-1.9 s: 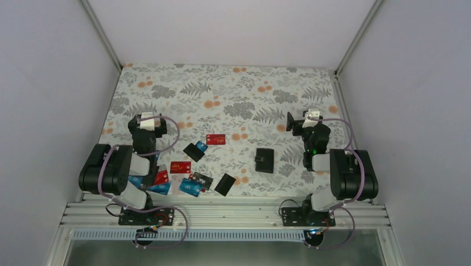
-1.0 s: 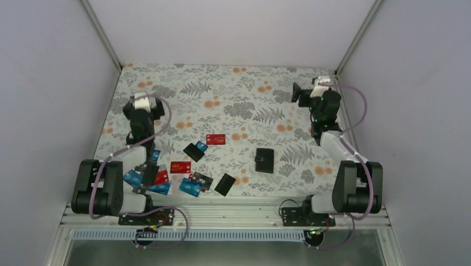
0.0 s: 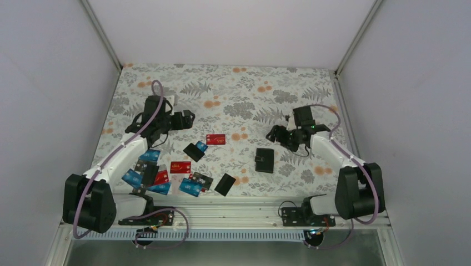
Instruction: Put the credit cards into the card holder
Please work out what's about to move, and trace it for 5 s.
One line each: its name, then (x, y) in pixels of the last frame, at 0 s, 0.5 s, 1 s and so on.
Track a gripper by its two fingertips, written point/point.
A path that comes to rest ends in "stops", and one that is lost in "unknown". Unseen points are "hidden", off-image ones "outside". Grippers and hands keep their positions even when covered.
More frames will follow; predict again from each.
black card holder with blue lining: (264, 160) (264, 160) (262, 159) (255, 146) (243, 131) (236, 123) (231, 123) (227, 125) (225, 124) (225, 122) (226, 128)
robot's left gripper: (175, 117)/(194, 116) (186, 122)/(203, 122) (189, 123)/(203, 123) (192, 122)/(205, 123) (210, 120)/(219, 125) (220, 122)/(228, 127) (229, 120)/(239, 126) (221, 115)/(231, 120) (225, 117)/(226, 118) (225, 116)/(226, 117) (227, 120)/(227, 121)
robot's right gripper: (267, 137)/(281, 144) (267, 158)/(277, 163) (267, 163)/(269, 163) (261, 149)/(262, 150) (249, 134)/(250, 134) (242, 127)/(243, 126) (238, 127)/(238, 127) (234, 128)/(235, 128) (233, 126)/(234, 126) (229, 129)/(237, 122) (234, 138)/(233, 130)

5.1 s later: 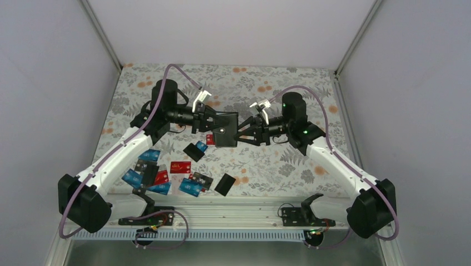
black card holder with blue lining: (226, 129) (227, 131) (229, 125) (232, 121) (234, 121) (235, 120) (233, 121) (239, 118) (237, 117) (237, 117) (238, 124)
robot's left gripper: (227, 121)/(227, 123) (229, 124)/(229, 125) (217, 105)/(229, 117) (212, 109)/(230, 119) (213, 117)/(230, 125) (213, 116)/(230, 123) (190, 103)/(206, 105) (197, 107)/(213, 114) (221, 117)/(230, 123) (221, 113)/(226, 116) (226, 113)/(227, 114)
robot's right gripper: (235, 138)/(233, 132) (230, 138)/(229, 137) (229, 128)/(229, 127) (232, 128)/(234, 128) (233, 128)/(234, 128) (233, 127)/(235, 127) (234, 128)/(235, 127) (240, 123)/(242, 123) (238, 123)/(240, 123) (238, 123)/(240, 123) (240, 127)/(241, 127)

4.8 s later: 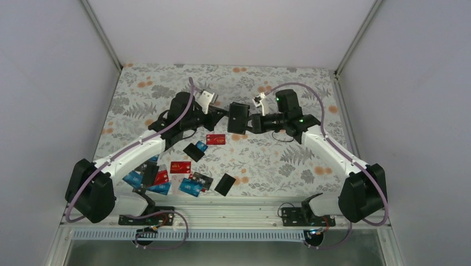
black card holder with blue lining: (238, 118) (240, 138) (241, 140) (242, 142) (242, 140) (242, 139) (243, 138) (244, 137) (248, 141) stops
robot's left gripper: (225, 112)/(226, 112) (230, 131)/(230, 131) (233, 140)/(234, 140) (234, 138)/(234, 138) (234, 139)/(234, 139) (233, 139)/(233, 139) (232, 139)/(233, 139) (232, 139)/(232, 139) (231, 147)/(231, 147) (228, 142)/(237, 145) (211, 138)/(225, 142)
robot's right gripper: (239, 125)/(241, 124) (243, 142)/(250, 143) (245, 143)/(260, 146) (238, 146)/(255, 145) (242, 146)/(253, 145) (246, 142)/(256, 141) (245, 139)/(256, 138) (251, 136)/(255, 136) (261, 140)/(266, 141) (265, 130)/(273, 132) (241, 134)/(247, 134)

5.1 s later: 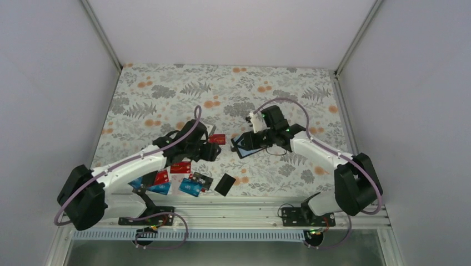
plain black credit card: (225, 184) (225, 184) (225, 184) (225, 184) (226, 185) (227, 185) (227, 185) (227, 185) (226, 182) (223, 178) (225, 163)
robot's left gripper: (207, 146)/(221, 151) (213, 166)/(224, 170) (219, 175)/(228, 178) (221, 178)/(230, 181) (221, 182)/(230, 186) (222, 184)/(231, 187) (222, 186)/(231, 190) (223, 188)/(231, 192) (223, 188)/(231, 191) (223, 181)/(232, 184) (215, 157)/(225, 160)
robot's right gripper: (235, 145)/(241, 144) (233, 180)/(241, 181) (229, 191)/(238, 196) (224, 195)/(233, 200) (223, 194)/(231, 198) (224, 195)/(230, 199) (226, 196)/(231, 199) (227, 197)/(230, 199) (227, 196)/(227, 196) (222, 187)/(223, 187) (222, 171)/(223, 171)

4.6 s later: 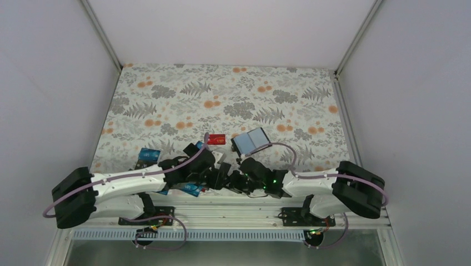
plain black credit card: (222, 176) (226, 158) (229, 140) (232, 124) (230, 123) (228, 124) (227, 124) (227, 126) (235, 130) (243, 134) (247, 137)
robot's left gripper: (221, 176)/(230, 180) (211, 149)/(221, 152) (199, 122)/(209, 125) (207, 117)/(211, 123) (217, 122)/(218, 128) (222, 123)/(223, 126) (223, 124)/(223, 124) (223, 126)/(223, 126) (235, 131)/(235, 131) (246, 133)/(246, 133) (245, 138)/(245, 138)
robot's right gripper: (222, 184)/(222, 184) (223, 163)/(223, 164) (235, 139)/(235, 139) (236, 139)/(236, 139) (235, 137)/(235, 137) (232, 138)/(232, 138) (232, 139)/(232, 139) (233, 129)/(237, 126) (255, 124)/(264, 126) (260, 133)/(269, 136) (261, 138)/(267, 140)

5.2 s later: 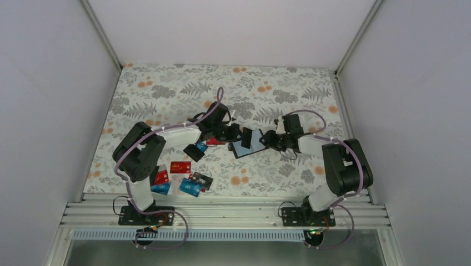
plain black credit card: (247, 138) (247, 141) (248, 144) (248, 145) stops
robot's left gripper: (245, 137)/(245, 137) (244, 138)/(244, 138) (245, 144)/(245, 144) stops
robot's right gripper: (260, 140)/(265, 143) (258, 147)/(265, 151) (259, 145)/(268, 149) (260, 140)/(274, 145) (263, 139)/(277, 144) (258, 142)/(270, 147) (258, 142)/(271, 146) (259, 140)/(271, 145) (259, 140)/(271, 144) (258, 139)/(270, 143) (257, 138)/(268, 142)

